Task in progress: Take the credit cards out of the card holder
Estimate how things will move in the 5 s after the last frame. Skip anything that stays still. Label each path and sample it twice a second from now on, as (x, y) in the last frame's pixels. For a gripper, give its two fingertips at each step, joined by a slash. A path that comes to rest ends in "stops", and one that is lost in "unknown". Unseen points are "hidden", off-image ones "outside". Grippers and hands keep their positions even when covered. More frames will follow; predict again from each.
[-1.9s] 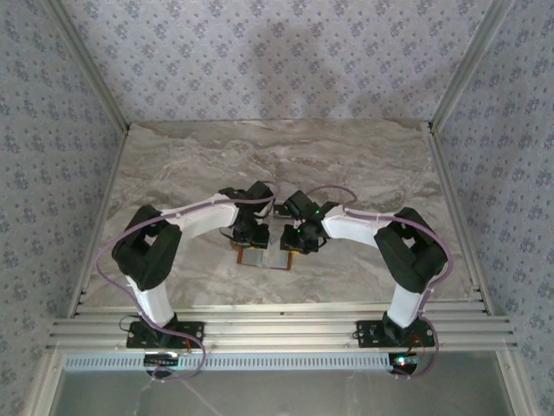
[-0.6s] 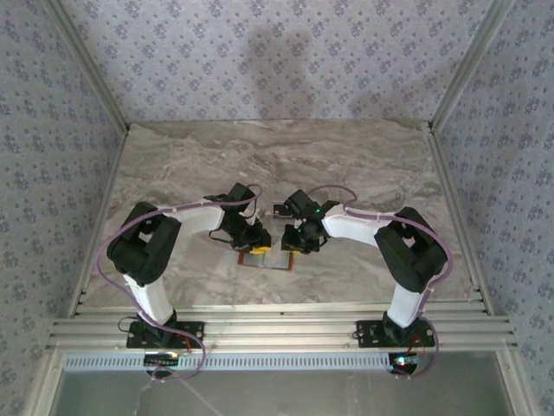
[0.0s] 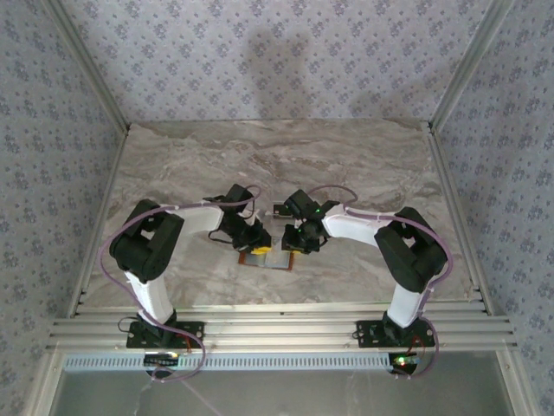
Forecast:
pale credit card: (276, 249) (273, 248) (273, 246) (274, 244) (271, 235) (267, 222) (269, 213) (284, 192) (285, 194) (285, 197) (286, 199)
robot's left gripper: (267, 251)/(271, 249) (266, 248)/(267, 247) (263, 246)/(265, 245) (269, 250)/(270, 249) (263, 241)/(263, 241) (256, 228)/(257, 228) (267, 208)/(267, 209) (280, 189)/(280, 190) (286, 196)/(285, 197) (286, 192)/(285, 197) (289, 191)/(289, 200)
robot's right gripper: (287, 249)/(293, 250) (287, 249)/(294, 251) (287, 249)/(294, 250) (286, 249)/(293, 251) (287, 249)/(294, 251) (293, 235)/(303, 238) (313, 226)/(323, 230) (319, 231)/(330, 234) stops

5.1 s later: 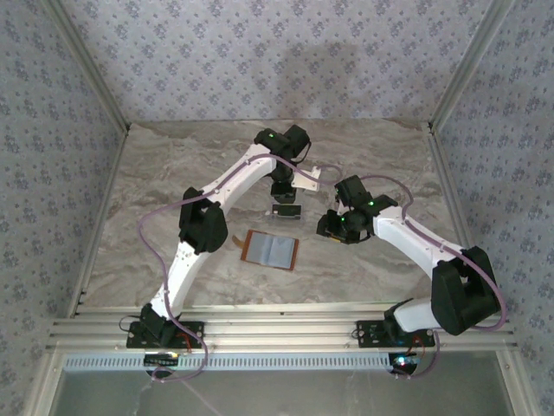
robot's left gripper: (289, 192)/(289, 201) (289, 196)/(288, 207) (288, 195)/(287, 205) (288, 188)/(288, 197) (289, 182)/(289, 191) (288, 183)/(288, 192) (283, 183)/(286, 190) (276, 205)/(282, 206) (272, 220)/(278, 219) (272, 228)/(276, 227) (281, 240)/(284, 240)
robot's right gripper: (321, 233)/(331, 237) (321, 233)/(331, 237) (321, 233)/(331, 237) (321, 233)/(331, 237) (321, 233)/(331, 237) (321, 233)/(331, 237) (316, 232)/(327, 235) (306, 234)/(316, 237) (299, 239)/(300, 239) (296, 243)/(296, 243) (295, 245)/(295, 245)

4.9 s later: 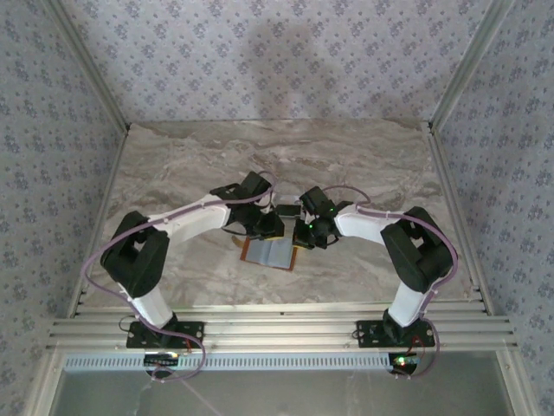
robot's left gripper: (279, 237)/(283, 236) (283, 254)/(285, 253) (284, 259)/(287, 259) (273, 257)/(281, 257) (262, 254)/(274, 257) (248, 243)/(263, 249) (237, 246)/(250, 251) (238, 259)/(249, 263) (256, 250)/(263, 251) (266, 251)/(271, 250) (265, 252)/(269, 251)
robot's right gripper: (295, 245)/(295, 245) (296, 245)/(296, 245) (296, 245)/(296, 245) (296, 245)/(296, 245) (296, 245)/(296, 245) (296, 245)/(296, 245) (295, 245)/(295, 245) (289, 242)/(289, 242) (287, 240)/(293, 241) (283, 249)/(289, 250) (284, 251)/(289, 252)

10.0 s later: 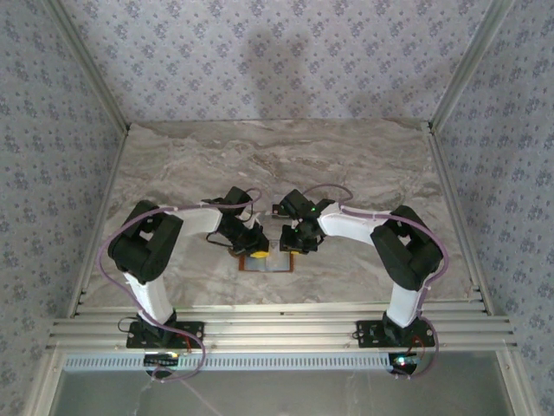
pale credit card: (274, 253) (272, 252) (270, 252) (270, 251) (271, 251) (270, 251) (265, 251) (255, 248) (253, 232) (263, 210) (275, 194)
robot's left gripper: (267, 255)/(269, 254) (264, 251)/(265, 251) (259, 249)/(259, 249) (262, 251)/(263, 251) (264, 252)/(264, 252) (264, 252)/(264, 252) (258, 250)/(258, 250) (249, 249)/(249, 249) (241, 232)/(242, 232) (256, 207)/(257, 208) (272, 193)/(272, 194)
robot's right gripper: (285, 250)/(292, 251) (285, 250)/(292, 251) (285, 250)/(292, 251) (282, 249)/(295, 251) (282, 250)/(295, 251) (283, 251)/(293, 251) (281, 250)/(290, 250) (283, 250)/(292, 250) (287, 251)/(297, 251) (302, 236)/(311, 238) (311, 238)/(320, 240)

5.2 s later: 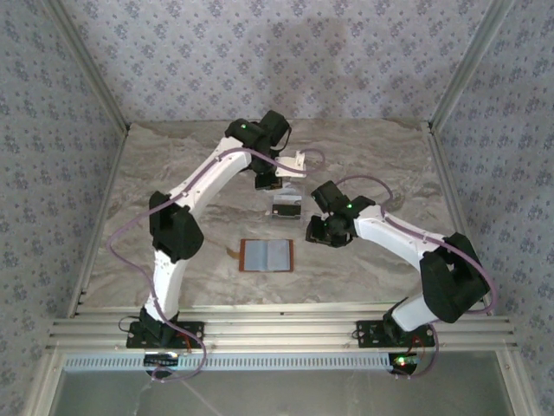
pale credit card: (279, 190) (282, 191) (284, 194) stops
robot's left gripper: (277, 186)/(277, 186) (280, 187)/(280, 187) (283, 191)/(282, 192) (284, 196)/(283, 198) (290, 182)/(289, 192) (284, 179)/(287, 187) (278, 190)/(286, 194) (254, 205)/(261, 202) (252, 215)/(259, 212) (268, 237)/(272, 235) (268, 245)/(271, 244)
robot's right gripper: (311, 238)/(321, 241) (314, 241)/(324, 244) (316, 242)/(325, 244) (317, 242)/(326, 245) (316, 241)/(325, 243) (313, 241)/(322, 243) (302, 241)/(311, 243) (290, 249)/(299, 250) (283, 253)/(291, 255) (287, 250)/(294, 252) (287, 247)/(288, 248)

